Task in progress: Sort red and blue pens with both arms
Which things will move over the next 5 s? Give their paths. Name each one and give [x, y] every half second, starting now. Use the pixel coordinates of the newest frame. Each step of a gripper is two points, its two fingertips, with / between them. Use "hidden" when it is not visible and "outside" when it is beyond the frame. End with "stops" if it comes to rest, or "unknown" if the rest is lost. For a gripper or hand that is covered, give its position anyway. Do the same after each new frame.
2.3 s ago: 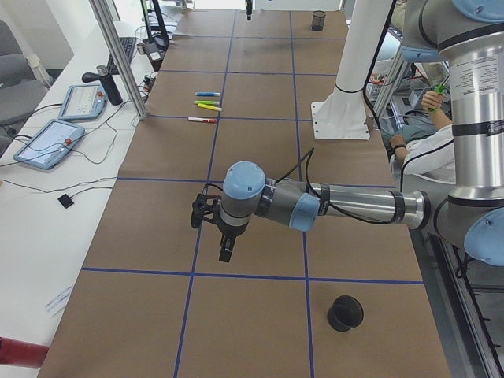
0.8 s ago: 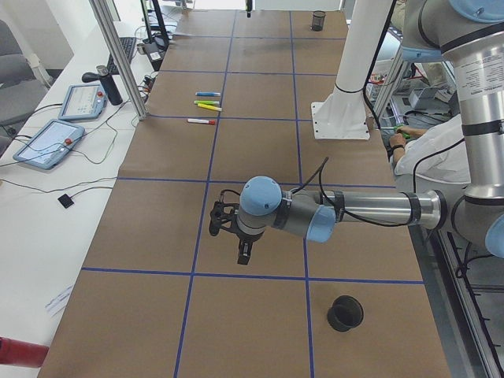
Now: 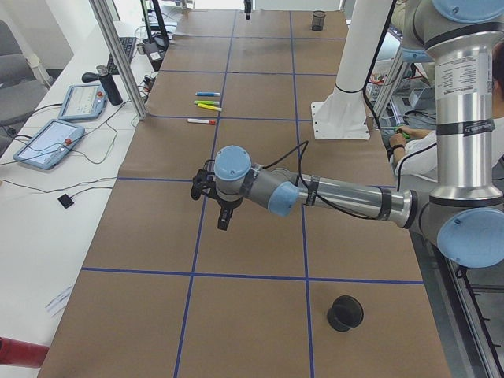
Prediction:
white marker with red cap: [202, 121] [202, 121] [202, 121] [202, 121] [202, 121] [202, 121] [202, 121] [202, 121] [202, 121] [201, 127] [201, 133]
robot's left gripper: [225, 227]/[233, 202] [214, 181]/[222, 161] [218, 150]/[223, 133] [215, 131]/[219, 116] [208, 126]/[212, 115] [209, 128]/[212, 118] [209, 127]/[212, 119] [211, 127]/[213, 121] [212, 127]/[213, 123] [208, 122]/[209, 119] [213, 136]/[214, 133]
robot's right gripper: [247, 22]/[245, 16] [244, 35]/[243, 30] [240, 53]/[240, 48] [236, 69]/[237, 62] [229, 74]/[231, 67] [226, 76]/[229, 69] [225, 77]/[229, 69] [225, 77]/[229, 69] [225, 78]/[228, 70] [223, 79]/[226, 71] [216, 85]/[220, 77]

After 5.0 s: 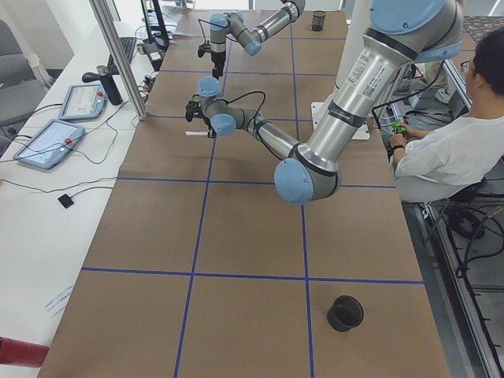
white marker with red cap: [201, 134] [204, 141] [208, 147] [217, 160] [240, 187] [263, 215] [273, 240] [272, 262] [277, 283] [285, 303] [304, 306]
blue marker: [208, 94] [208, 94] [208, 94] [209, 90] [211, 77] [213, 65] [216, 57] [218, 52] stops
robot's left gripper: [214, 137]/[214, 134] [223, 150]/[223, 146] [227, 154]/[227, 150] [227, 156]/[228, 151] [241, 175]/[241, 171] [279, 207]/[278, 202] [310, 235]/[308, 230] [303, 251]/[301, 246] [297, 284]/[294, 278] [307, 298]/[305, 292] [310, 298]/[308, 292]
robot's right gripper: [216, 86]/[220, 78] [213, 95]/[216, 88] [213, 97]/[215, 92] [215, 97]/[216, 95] [211, 88]/[212, 86] [217, 68]/[218, 67] [226, 57]/[227, 56] stops

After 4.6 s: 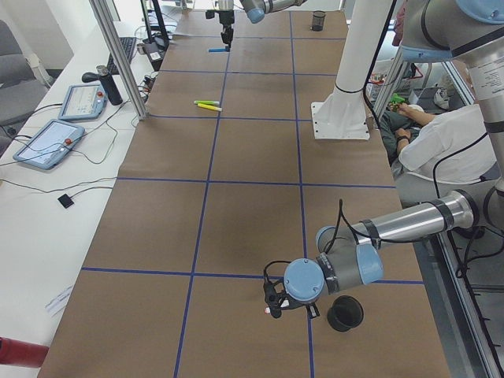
white marker with red cap: [287, 308] [310, 305] [333, 302] [356, 298] hidden hidden hidden hidden [349, 313] stops
blue marker: [219, 50] [220, 50] [221, 49] [221, 49] [223, 49] [225, 49] [228, 47] [236, 42] [239, 37] [239, 31] [252, 25]
robot's left gripper: [307, 299]/[305, 293] [312, 296]/[310, 290] [334, 295]/[331, 289] [367, 295]/[364, 288] [389, 301]/[385, 294] [383, 308]/[377, 298] [374, 320]/[356, 291] [335, 328]/[321, 296] [300, 341]/[292, 307] [254, 327]/[249, 293] [209, 274]/[205, 243]
robot's right gripper: [227, 53]/[228, 53] [227, 53]/[228, 53] [227, 53]/[228, 53] [229, 52]/[230, 52] [230, 52]/[231, 51] [231, 52]/[232, 52] [236, 50]/[237, 50] [247, 44]/[248, 43] [244, 42]/[245, 41] [242, 35]/[242, 34] [247, 25]/[247, 23]

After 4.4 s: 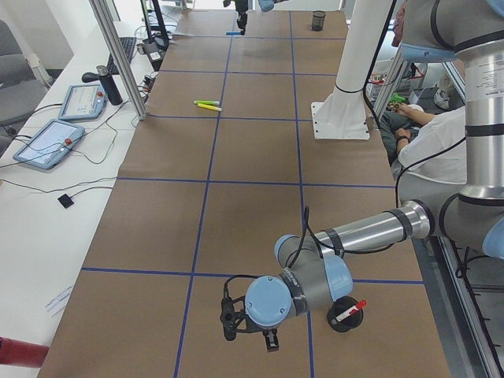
blue marker: [235, 33] [249, 27] [262, 20] [275, 14] [297, 10] [312, 4] [316, 4] [319, 5] [319, 11] [318, 17] [318, 20]
robot's left gripper: [270, 337]/[264, 302] [219, 291]/[215, 259] [192, 237]/[190, 209] [189, 213]/[188, 187] [188, 207]/[187, 181] [189, 206]/[189, 180] [188, 203]/[189, 178] stops
robot's right gripper: [242, 37]/[242, 37] [244, 26]/[244, 25] [260, 22]/[260, 21] [280, 13]/[279, 12] [301, 8]/[300, 7] outside outside outside [323, 1]/[323, 1] [323, 4]/[323, 3] [318, 8]/[318, 6]

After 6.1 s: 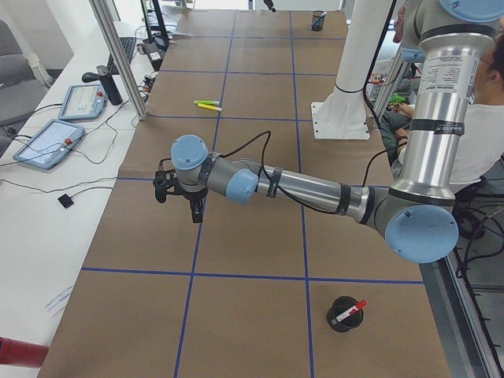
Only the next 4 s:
robot's left gripper: [198, 218]/[197, 193] [198, 230]/[198, 204] [198, 231]/[198, 206] [196, 233]/[197, 208] [195, 244]/[202, 220] [197, 240]/[204, 216] [197, 236]/[205, 212] [199, 231]/[207, 207] [201, 226]/[209, 202]
robot's right gripper: [273, 16]/[269, 13] [254, 18]/[250, 13] [245, 18]/[241, 13] [241, 18]/[238, 12] [237, 21]/[235, 15] stops

